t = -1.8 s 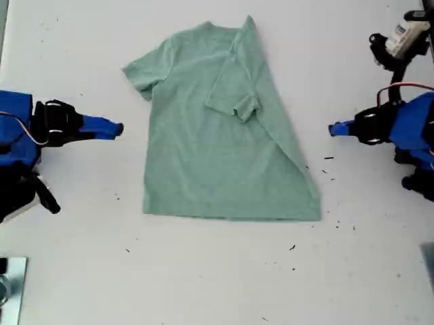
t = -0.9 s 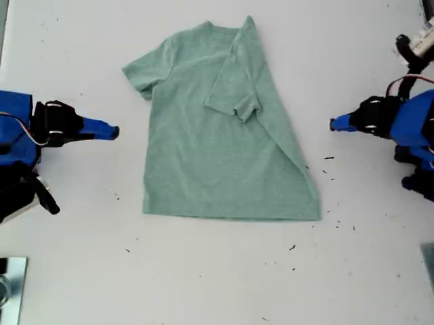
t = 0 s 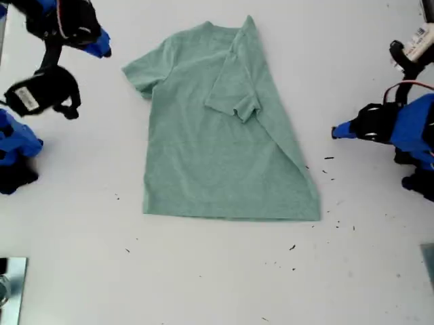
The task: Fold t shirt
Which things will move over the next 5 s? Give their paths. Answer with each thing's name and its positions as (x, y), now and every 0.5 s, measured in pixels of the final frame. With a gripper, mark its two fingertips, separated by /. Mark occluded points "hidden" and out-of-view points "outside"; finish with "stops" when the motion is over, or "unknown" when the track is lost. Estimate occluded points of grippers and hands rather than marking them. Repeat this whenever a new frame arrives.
green t-shirt: (216, 133) (216, 133) (216, 133) (215, 133) (214, 134) (217, 136) (220, 139) (222, 141) (222, 141) (222, 141) (227, 141)
robot's left gripper: (111, 48)/(112, 48) (113, 40)/(136, 40) (129, 74)/(149, 75) (140, 52)/(141, 52) (196, 70)/(196, 71) (218, 82)/(233, 88) (133, 86)/(133, 86) (116, 148)/(116, 148) stops
robot's right gripper: (339, 135)/(337, 134) (339, 135)/(337, 134) (339, 135)/(337, 134) (339, 135)/(337, 134) (339, 135)/(337, 134) (339, 136)/(337, 136) (339, 137)/(337, 136) (344, 143)/(342, 143) (335, 154)/(306, 166) (322, 174)/(299, 184) (312, 189)/(310, 190)

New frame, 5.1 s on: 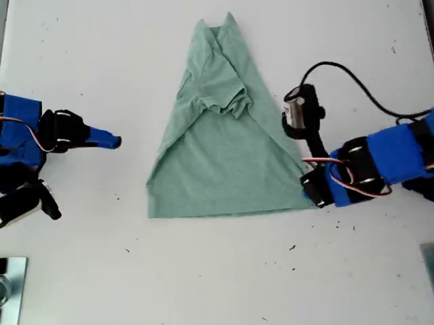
green t-shirt: (228, 142) (227, 139) (226, 137) (226, 137) (226, 137) (226, 137) (226, 137) (227, 137) (206, 142) (212, 137) (208, 135)
robot's left gripper: (117, 147)/(117, 147) (117, 147)/(117, 147) (117, 147)/(117, 147) (117, 147)/(117, 147) (118, 147)/(118, 147) (121, 171)/(121, 171) (147, 192)/(168, 200) (173, 203)/(190, 209) (146, 193)/(146, 193) (201, 194)/(204, 195) (190, 193)/(205, 199)
robot's right gripper: (316, 187)/(314, 188) (303, 173)/(301, 174) (244, 189)/(221, 201) (302, 155)/(278, 168) (341, 147)/(339, 148) (340, 147)/(338, 147) stops

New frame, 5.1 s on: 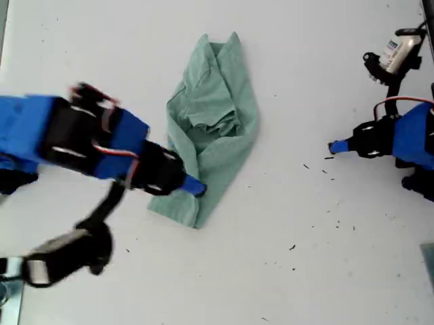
green t-shirt: (207, 135) (207, 135) (207, 135) (207, 135) (207, 135) (207, 135) (207, 152) (203, 180) (205, 174) (211, 158) (212, 159)
robot's left gripper: (182, 186)/(195, 192) (114, 166)/(114, 166) (111, 167)/(111, 167) (144, 185)/(160, 193) (148, 186)/(168, 197) (164, 187)/(179, 195) (192, 234)/(194, 235) (192, 250)/(193, 251) (200, 231)/(201, 232) (208, 225)/(209, 226) (208, 233)/(210, 234)
robot's right gripper: (337, 147)/(335, 147) (337, 147)/(335, 147) (338, 152)/(336, 153) (256, 183)/(234, 195) (228, 197)/(203, 209) (221, 188)/(199, 199) (236, 208)/(234, 209) (241, 214)/(239, 215) (244, 219)/(222, 233) (248, 224)/(226, 236) (244, 230)/(242, 231)

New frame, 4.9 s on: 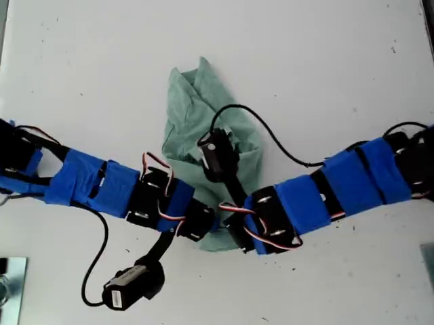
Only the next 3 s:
green t-shirt: (212, 158) (210, 167) (208, 130) (202, 107) (201, 100) stops
robot's left gripper: (209, 230)/(210, 231) (209, 250)/(211, 251) (216, 143)/(217, 143) (172, 42)/(192, 34) (108, 52)/(115, 44) (119, 125)/(120, 124) (119, 137)/(120, 136)
robot's right gripper: (245, 229)/(243, 231) (237, 229)/(235, 231) (220, 121)/(218, 122) (251, 43)/(234, 44) (323, 83)/(313, 83) (336, 131)/(334, 130) (337, 129)/(335, 130)

